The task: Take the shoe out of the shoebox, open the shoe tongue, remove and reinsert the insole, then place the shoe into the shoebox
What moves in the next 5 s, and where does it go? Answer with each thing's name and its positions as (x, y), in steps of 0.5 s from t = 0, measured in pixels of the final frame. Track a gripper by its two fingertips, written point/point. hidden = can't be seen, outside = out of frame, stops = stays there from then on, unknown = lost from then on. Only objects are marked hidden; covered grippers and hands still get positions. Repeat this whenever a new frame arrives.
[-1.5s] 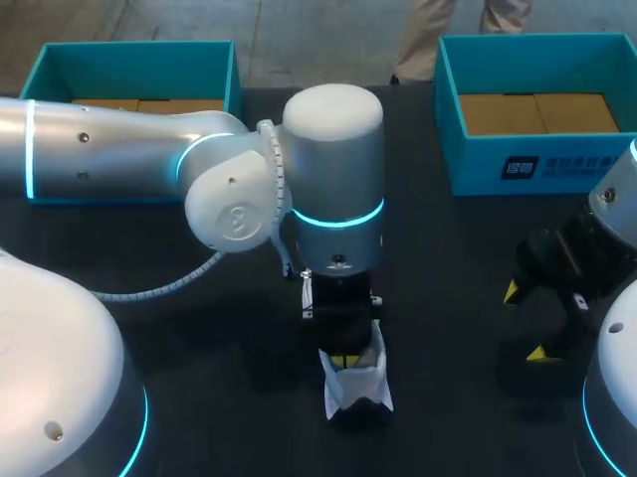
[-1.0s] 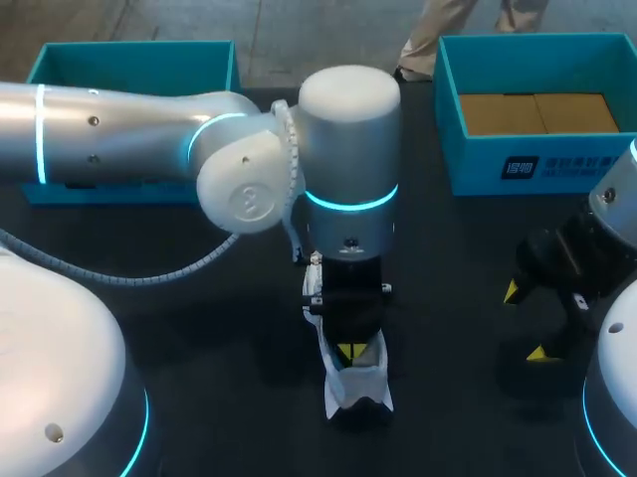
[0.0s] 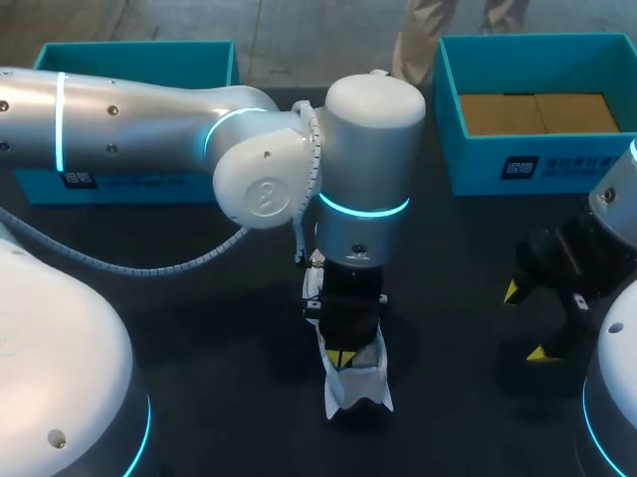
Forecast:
robot's left gripper: (339, 361)/(338, 361) (339, 373)/(338, 373) (354, 369)/(353, 369) (345, 354)/(344, 354) (343, 354)/(343, 354) (343, 354)/(343, 354) (343, 347)/(342, 347) (350, 354)/(350, 354) (341, 364)/(340, 364) (340, 373)/(340, 372) (336, 383)/(335, 383)

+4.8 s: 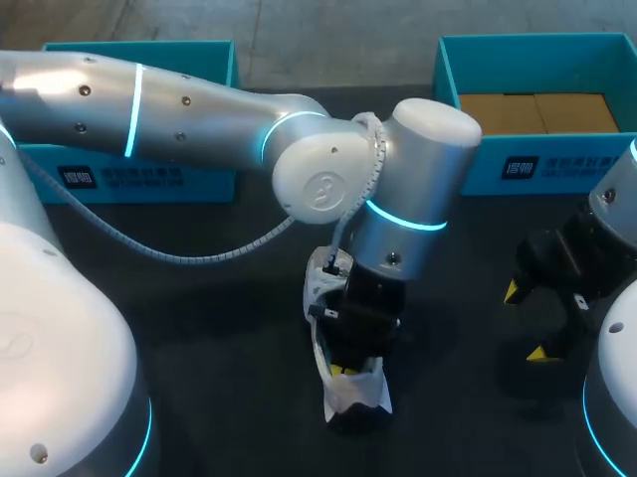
robot's left gripper: (338, 379)/(337, 379) (348, 389)/(347, 389) (359, 364)/(358, 364) (334, 351)/(333, 350) (338, 360)/(338, 360) (331, 372)/(331, 372) (343, 378)/(342, 377) (348, 373)/(347, 373) (354, 345)/(353, 345) (341, 345)/(341, 345) (337, 357)/(337, 357)

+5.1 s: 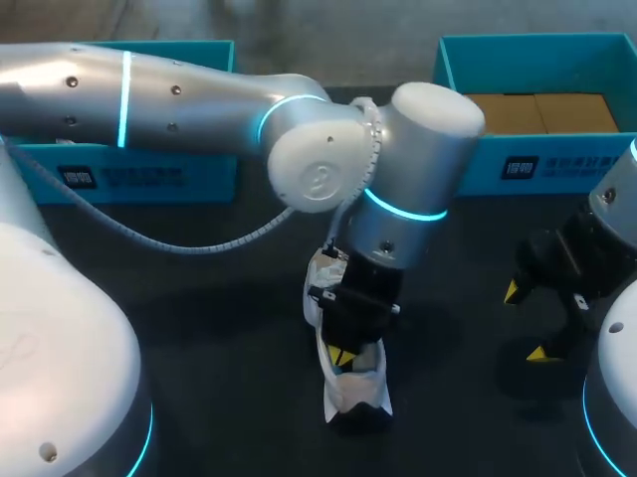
robot's left gripper: (337, 361)/(337, 360) (331, 344)/(330, 343) (326, 343)/(326, 343) (330, 360)/(329, 360) (334, 364)/(333, 363) (332, 363)/(331, 363) (341, 340)/(340, 340) (341, 351)/(340, 351) (337, 364)/(336, 364) (339, 372)/(338, 372) (328, 379)/(327, 378)

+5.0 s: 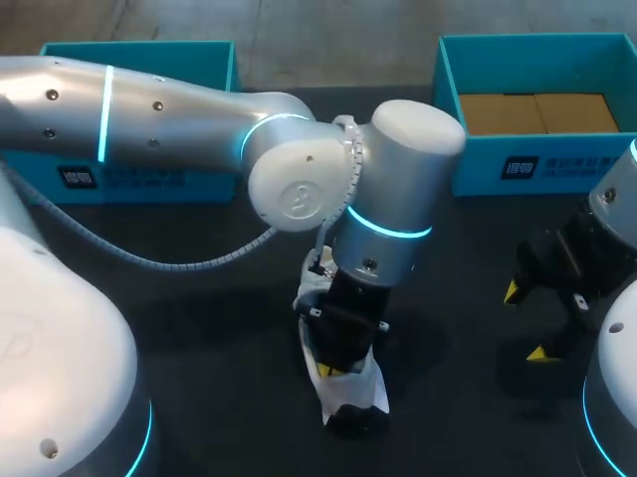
robot's left gripper: (328, 379)/(327, 378) (338, 383)/(337, 383) (348, 380)/(348, 380) (342, 344)/(341, 344) (335, 349)/(334, 349) (328, 340)/(328, 340) (322, 348)/(322, 348) (322, 356)/(322, 356) (333, 360)/(332, 360) (339, 361)/(338, 361) (335, 356)/(334, 356)

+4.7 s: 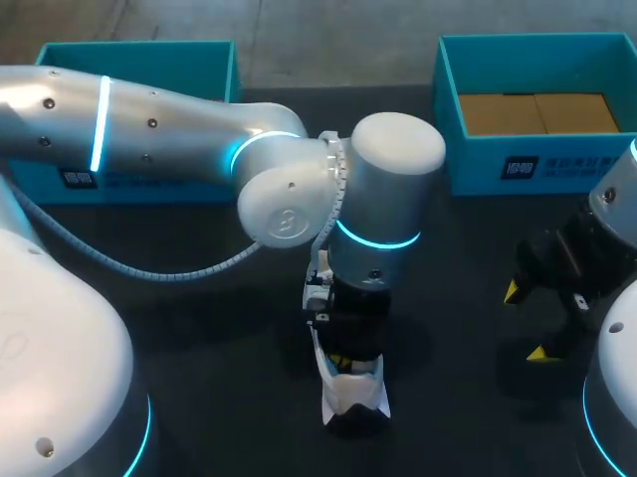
robot's left gripper: (339, 361)/(338, 361) (334, 347)/(334, 347) (335, 356)/(334, 356) (342, 381)/(342, 381) (353, 371)/(353, 371) (338, 350)/(337, 350) (347, 343)/(343, 343) (363, 341)/(323, 344) (366, 333)/(309, 341) (369, 311)/(312, 320) (363, 298)/(308, 305)

